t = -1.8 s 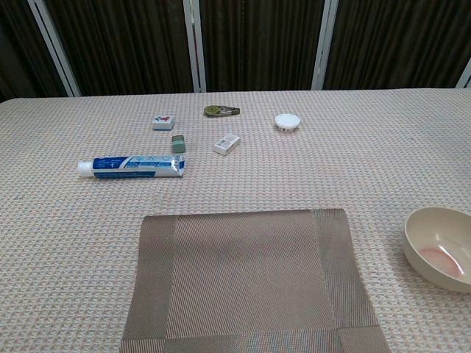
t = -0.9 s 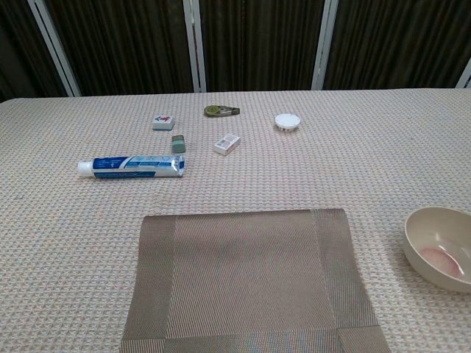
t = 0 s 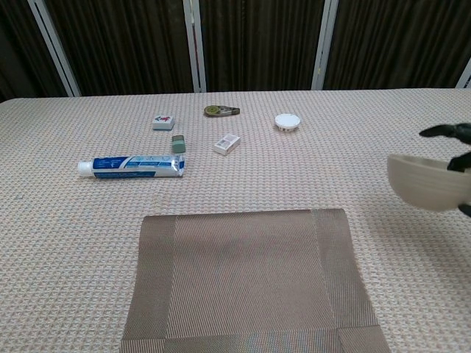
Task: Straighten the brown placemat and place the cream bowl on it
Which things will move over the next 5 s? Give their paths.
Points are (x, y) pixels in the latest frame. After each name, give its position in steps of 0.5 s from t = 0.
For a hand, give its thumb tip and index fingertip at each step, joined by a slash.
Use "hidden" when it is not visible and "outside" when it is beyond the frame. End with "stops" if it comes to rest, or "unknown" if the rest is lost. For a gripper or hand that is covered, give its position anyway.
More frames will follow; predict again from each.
cream bowl: (433, 182) (439, 97) (447, 107) (444, 131) (442, 140) stops
left robot hand: outside outside outside outside (0, 228)/(51, 141) (7, 303)/(71, 252) (51, 352)/(109, 342) (99, 352)/(141, 352) (123, 352)/(157, 352) (136, 352)/(163, 352) (146, 352)/(166, 352)
right robot hand: (459, 207)/(454, 175) (456, 112)/(458, 87) (458, 122)/(458, 97) (466, 136)/(449, 73) outside outside outside outside outside outside outside

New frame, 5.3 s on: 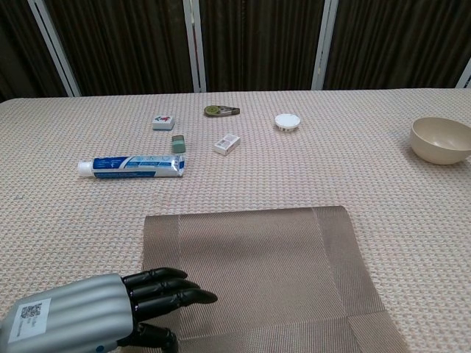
brown placemat: (258, 284) (255, 283) (252, 283) (236, 228) (196, 217) (201, 223) stops
left robot hand: (151, 352)/(166, 352) (155, 352)/(162, 352) (194, 220)/(203, 223) (125, 111)/(130, 104) (51, 125)/(55, 73) (1, 118)/(0, 63) outside outside outside outside outside
right robot hand: outside outside outside outside outside outside (452, 238)/(380, 182) (388, 269)/(328, 224) (358, 274)/(303, 234) (349, 270)/(295, 230) (341, 269)/(288, 229)

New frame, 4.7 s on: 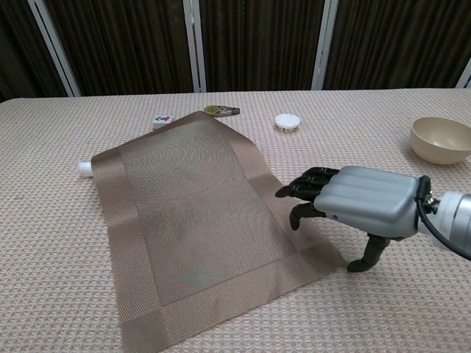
brown placemat: (201, 223) (200, 223) (199, 222) (197, 222) (230, 237) (330, 244) (346, 241) (341, 239) stops
left robot hand: outside outside outside outside outside outside outside outside (10, 233)/(69, 145) (105, 245)/(157, 194) (148, 256)/(197, 218)
right robot hand: (349, 268)/(294, 228) (336, 269)/(283, 229) (321, 262)/(274, 227) (317, 253)/(305, 243) (375, 252)/(368, 247) (455, 185)/(442, 171) (456, 102)/(396, 77) (447, 57)/(354, 26) outside outside outside

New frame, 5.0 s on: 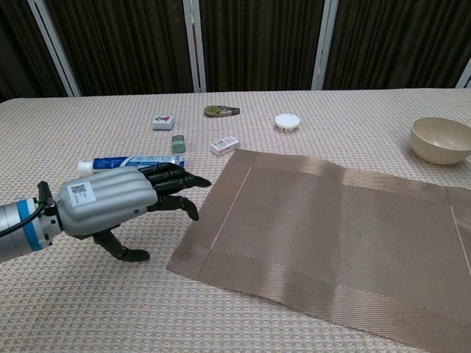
brown placemat: (341, 239) (342, 239) (342, 240) (343, 240) (343, 241) (345, 241) (339, 249) (303, 262) (273, 271) (264, 274) (263, 274)
left robot hand: (148, 256)/(197, 218) (167, 256)/(209, 230) (183, 257)/(219, 242) (189, 259)/(219, 252) (191, 264)/(214, 258) (196, 262)/(212, 252) (185, 270)/(200, 258) (127, 307)/(146, 294) (77, 342)/(105, 331) (56, 352)/(129, 315) (48, 323)/(142, 228)

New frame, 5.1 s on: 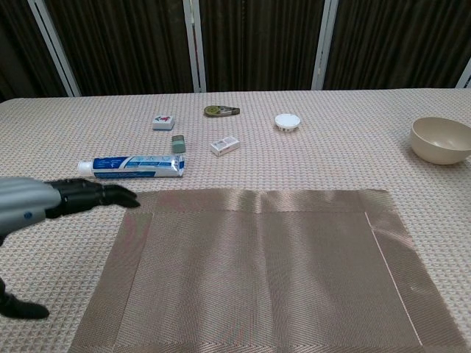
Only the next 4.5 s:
cream bowl: (442, 140) (442, 140) (442, 140) (442, 140) (442, 140) (434, 131) (383, 134) (295, 217) (266, 243) (261, 246)
left robot hand: (47, 313)/(138, 205) (8, 169)/(50, 62) outside outside outside outside outside outside outside outside
right robot hand: outside outside outside (470, 165)/(465, 143) (462, 161)/(459, 147) (450, 149)/(449, 139) (409, 156)/(405, 145) (334, 230)/(328, 221) (330, 256)/(266, 203) (417, 170)/(358, 93)

